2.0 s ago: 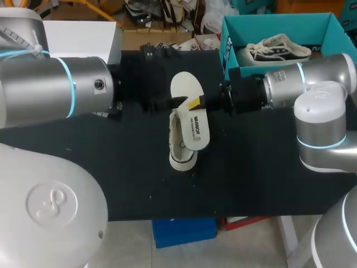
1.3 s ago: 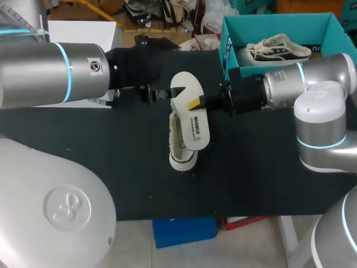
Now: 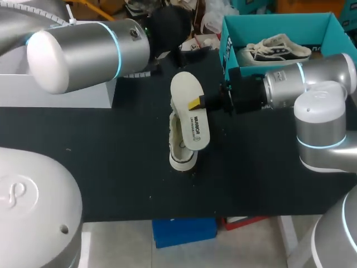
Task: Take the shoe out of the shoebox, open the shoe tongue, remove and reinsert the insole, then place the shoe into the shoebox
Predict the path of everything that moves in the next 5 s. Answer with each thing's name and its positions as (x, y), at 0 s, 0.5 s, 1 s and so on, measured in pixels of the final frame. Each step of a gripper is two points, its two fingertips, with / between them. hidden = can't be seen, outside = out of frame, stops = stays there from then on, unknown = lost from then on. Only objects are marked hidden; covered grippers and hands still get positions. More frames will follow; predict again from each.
robot's left gripper: (190, 15)/(207, 45) (181, 15)/(195, 47) (179, 15)/(199, 40) (168, 23)/(192, 38) (182, 28)/(197, 46) (191, 36)/(191, 62) (206, 44)/(190, 72) (210, 54)/(182, 76) (214, 75)/(181, 90) (209, 92)/(174, 102) (208, 108)/(173, 116)

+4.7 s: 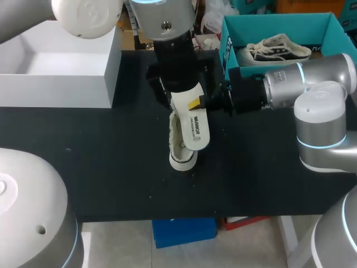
robot's left gripper: (209, 98)/(173, 106) (207, 109)/(173, 117) (208, 105)/(174, 114) (205, 88)/(172, 97) (193, 74)/(162, 83) (186, 65)/(156, 75) (185, 58)/(157, 69) (192, 65)/(163, 77) (201, 84)/(169, 97) (206, 105)/(174, 118) (211, 103)/(179, 119)

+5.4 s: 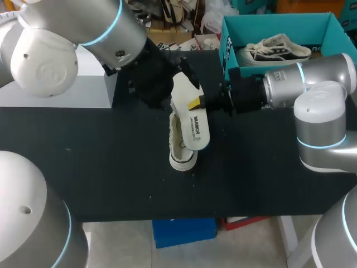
white Warrior insole: (190, 111) (190, 111) (190, 111) (190, 111) (190, 111) (190, 111) (190, 111) (190, 111) (190, 111) (184, 127) (173, 148)
robot's left gripper: (197, 87)/(168, 106) (185, 85)/(161, 105) (183, 98)/(162, 116) (175, 110)/(163, 131) (172, 114)/(166, 133) (163, 115)/(166, 133) (175, 107)/(176, 120) (187, 107)/(187, 113) (188, 109)/(188, 110) (186, 118)/(186, 119) (170, 146)/(170, 148)
robot's right gripper: (188, 108)/(188, 109) (188, 108)/(188, 109) (188, 108)/(188, 109) (188, 108)/(188, 109) (188, 108)/(188, 109) (188, 108)/(188, 109) (188, 108)/(188, 109) (188, 108)/(188, 109) (188, 108)/(188, 109) (192, 104)/(195, 110) (211, 106)/(223, 124)

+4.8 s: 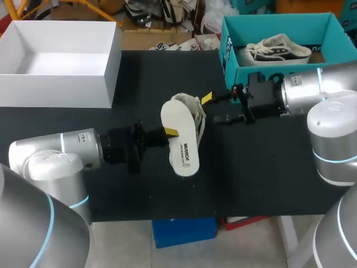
white Warrior insole: (181, 137) (162, 164) (151, 170) (153, 170) (154, 169) (155, 167) (155, 166) (157, 164) (161, 160) (166, 156) (171, 151)
robot's left gripper: (178, 134)/(177, 135) (159, 159)/(158, 160) (148, 164)/(148, 165) (150, 164)/(149, 165) (152, 163)/(151, 164) (152, 169)/(152, 170) (157, 161)/(157, 162) (158, 159)/(157, 159) (164, 153)/(163, 154) (169, 150)/(168, 151) (171, 147)/(170, 148)
robot's right gripper: (202, 103)/(212, 119) (222, 112)/(236, 131) (227, 115)/(243, 134) (235, 125)/(251, 145) stops

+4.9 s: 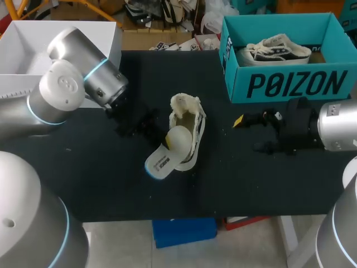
white Warrior insole: (170, 152) (175, 147) (178, 144) (176, 146) (180, 143) (182, 140) (183, 137) (184, 135) (184, 134) (185, 131) (186, 130)
robot's left gripper: (170, 148)/(169, 149) (175, 143)/(174, 143) (181, 138)/(177, 140) (186, 138)/(167, 150) (174, 147)/(169, 150) (178, 147)/(176, 148) (176, 144)/(175, 145) (182, 138)/(176, 143) (179, 145)/(171, 151) (175, 147)/(174, 147) (177, 143)/(177, 144)

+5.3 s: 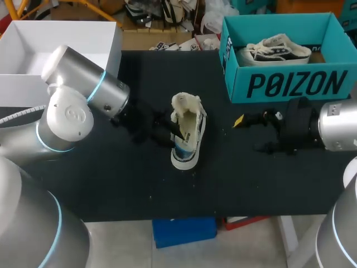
robot's left gripper: (185, 139)/(178, 145) (173, 135)/(160, 144) (171, 143)/(171, 144) (176, 146)/(176, 146) (177, 144)/(177, 144) (179, 142)/(179, 142) (182, 151)/(182, 151) (188, 148)/(188, 148) (179, 124)/(179, 124) (159, 109)/(159, 109) (153, 99)/(153, 99)

